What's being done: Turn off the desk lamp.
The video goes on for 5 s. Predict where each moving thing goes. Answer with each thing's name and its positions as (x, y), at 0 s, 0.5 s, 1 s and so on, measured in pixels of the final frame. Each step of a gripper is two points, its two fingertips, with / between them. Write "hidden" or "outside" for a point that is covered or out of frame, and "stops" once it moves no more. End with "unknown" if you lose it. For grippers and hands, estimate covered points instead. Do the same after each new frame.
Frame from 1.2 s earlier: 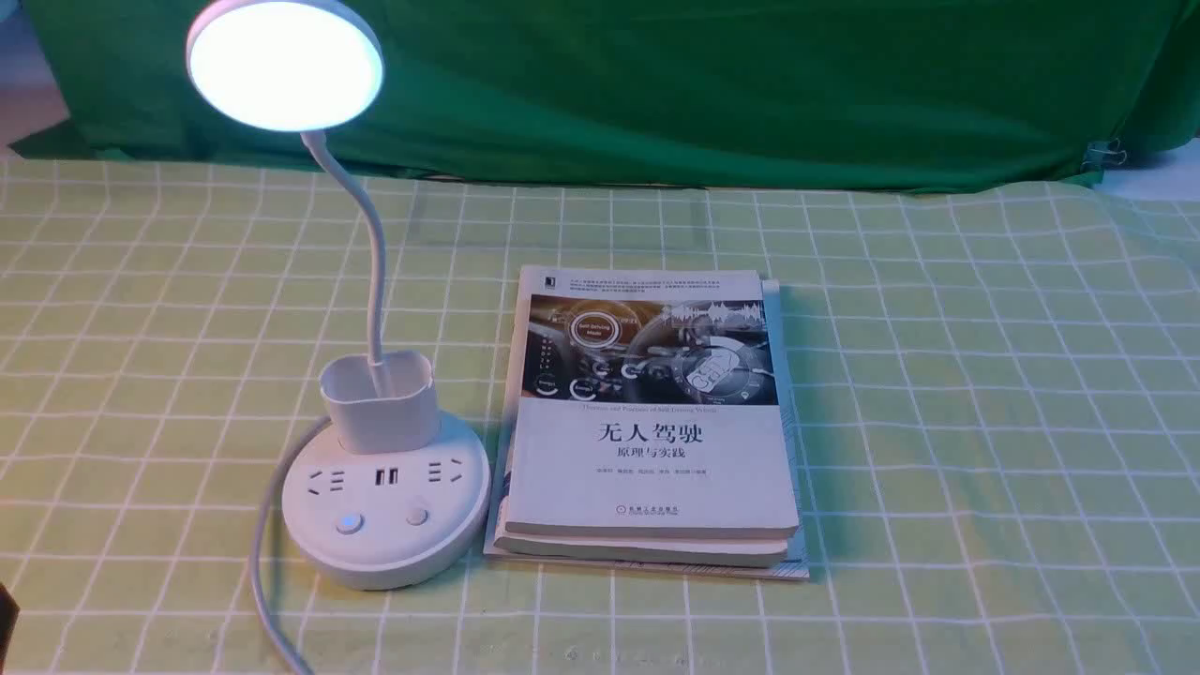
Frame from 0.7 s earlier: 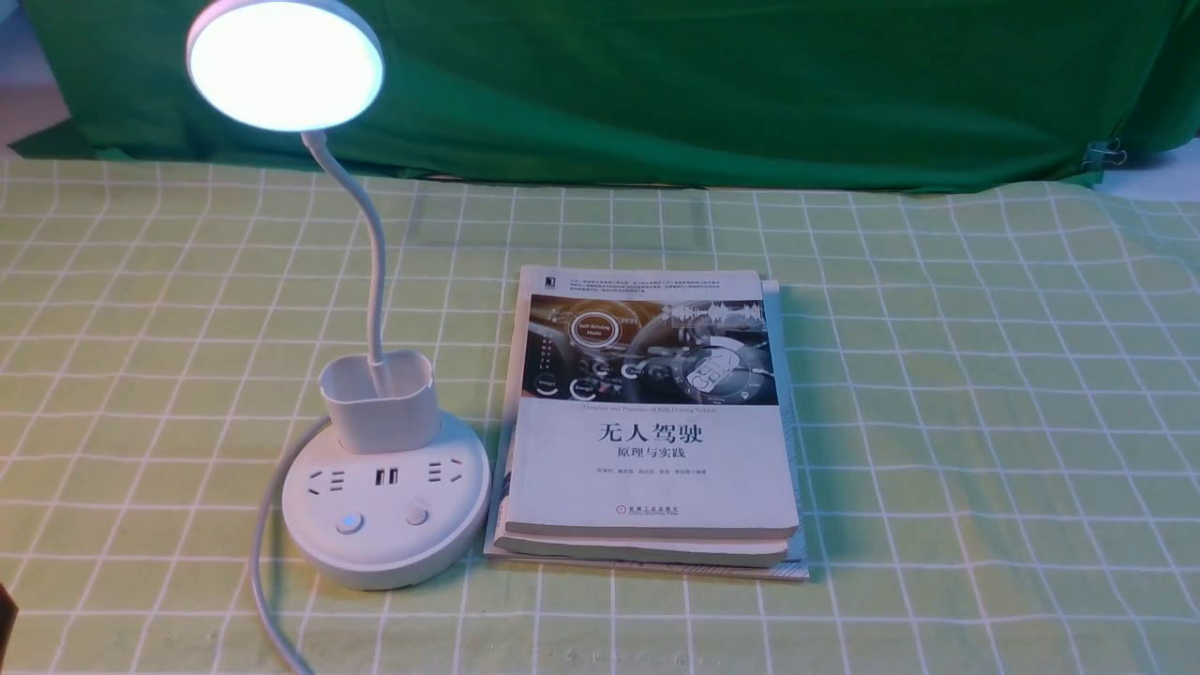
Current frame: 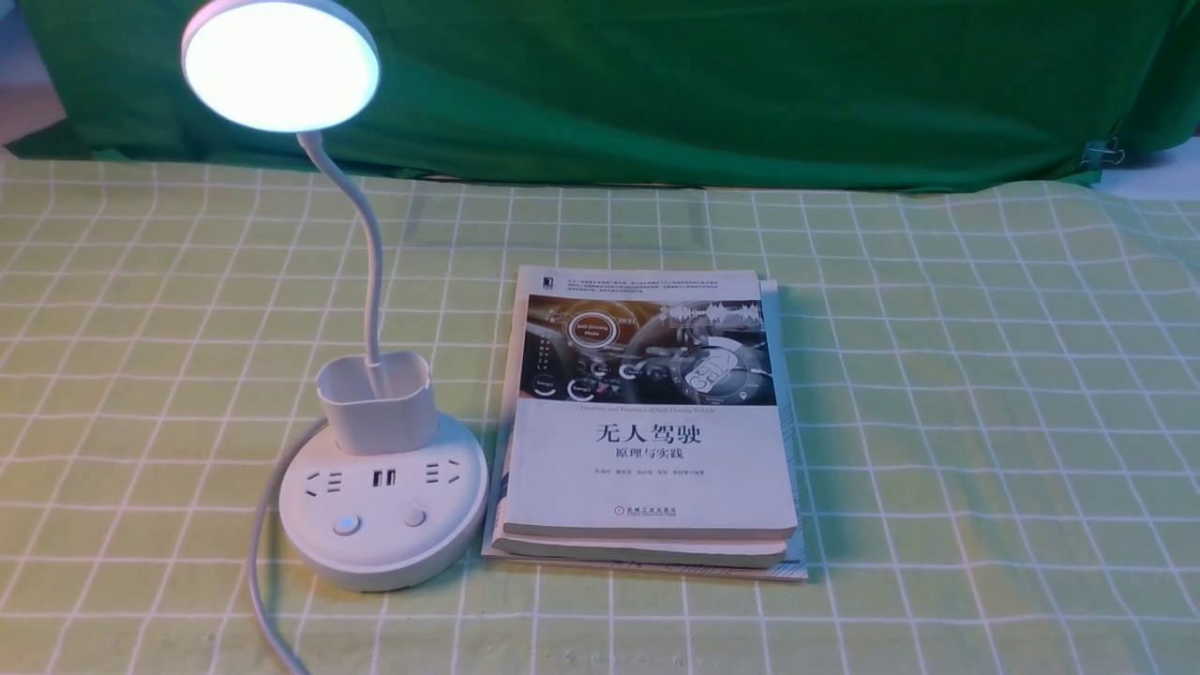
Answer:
robot's left gripper: outside (200, 521)/(200, 521) (407, 517)/(407, 517) (419, 517)/(419, 517) (421, 521)/(421, 521) (417, 498)/(417, 498) (420, 526)/(420, 526) (379, 557)/(379, 557) (278, 518)/(278, 518) (229, 532)/(230, 532) outside

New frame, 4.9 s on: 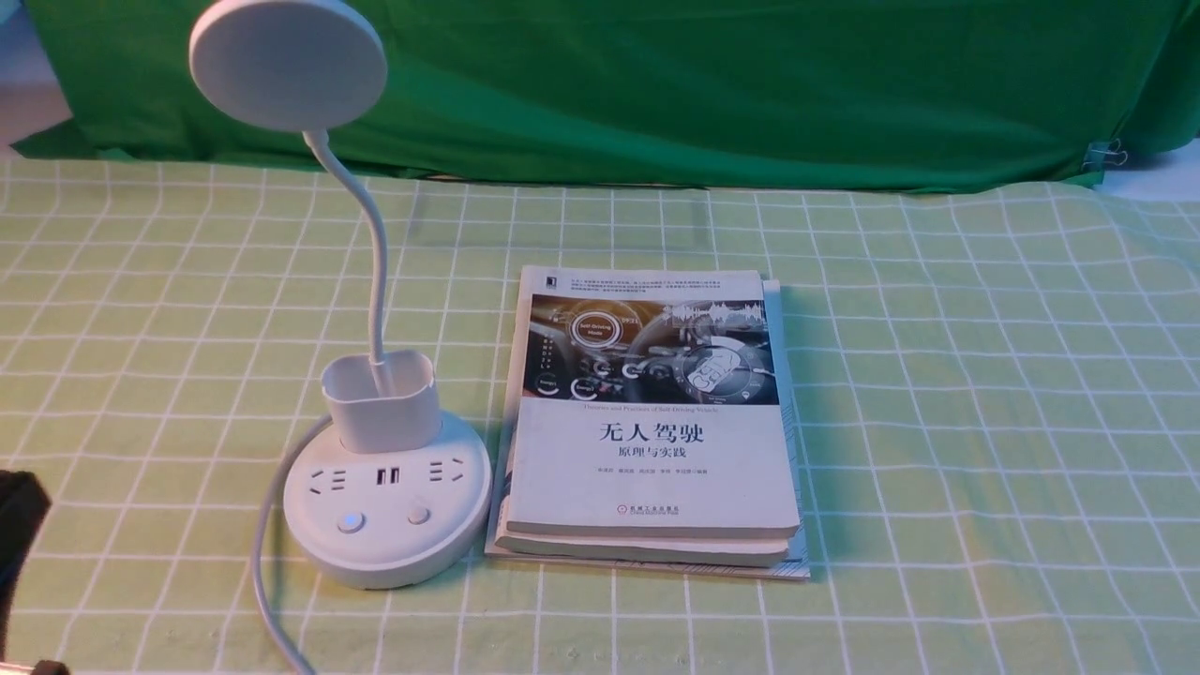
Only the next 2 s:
robot's left gripper: (20, 494)/(20, 494) outside stops

